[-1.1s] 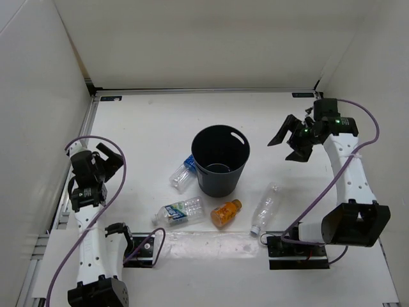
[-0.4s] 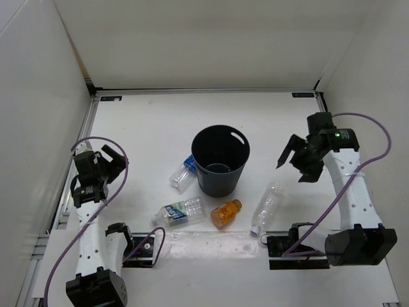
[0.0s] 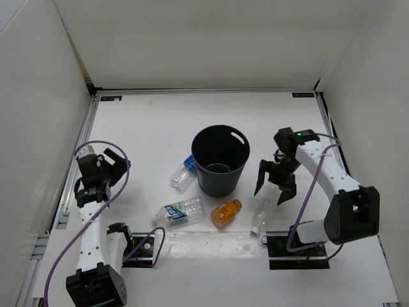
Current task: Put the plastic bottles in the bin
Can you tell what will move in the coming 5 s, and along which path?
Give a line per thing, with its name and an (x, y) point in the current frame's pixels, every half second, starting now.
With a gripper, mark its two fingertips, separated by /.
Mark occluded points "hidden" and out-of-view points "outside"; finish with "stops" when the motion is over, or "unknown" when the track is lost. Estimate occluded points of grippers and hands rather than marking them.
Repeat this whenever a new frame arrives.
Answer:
clear unlabeled plastic bottle: (266, 209) (266, 209) (261, 208) (255, 205) (254, 187) (250, 148) (243, 117) (218, 148) (224, 153) (222, 152) (226, 151)
robot's left gripper: (114, 176)/(128, 161) (115, 177)/(128, 162) (115, 177)/(128, 161) (115, 177)/(128, 161) (113, 178)/(125, 162) (108, 179)/(121, 163) (116, 174)/(131, 161) (125, 168)/(139, 155) (148, 168)/(166, 174) (170, 184)/(180, 204) (177, 188)/(184, 209)
robot's right gripper: (256, 195)/(277, 203) (263, 200)/(283, 212) (250, 198)/(270, 207) (248, 201)/(261, 204) (257, 176)/(271, 181) (284, 98)/(299, 110) (229, 104)/(248, 102) (206, 133)/(228, 121) (243, 103)/(269, 99) (243, 109)/(268, 106) (248, 109)/(273, 107)

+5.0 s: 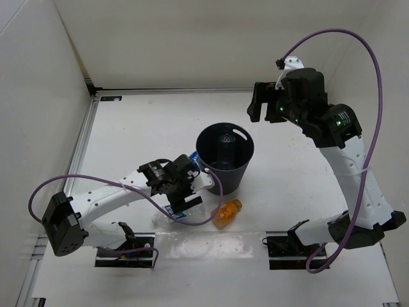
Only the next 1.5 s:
robot's left gripper: (177, 188)/(184, 209) (183, 192)/(190, 213) (187, 197)/(192, 214) (187, 204)/(189, 211)

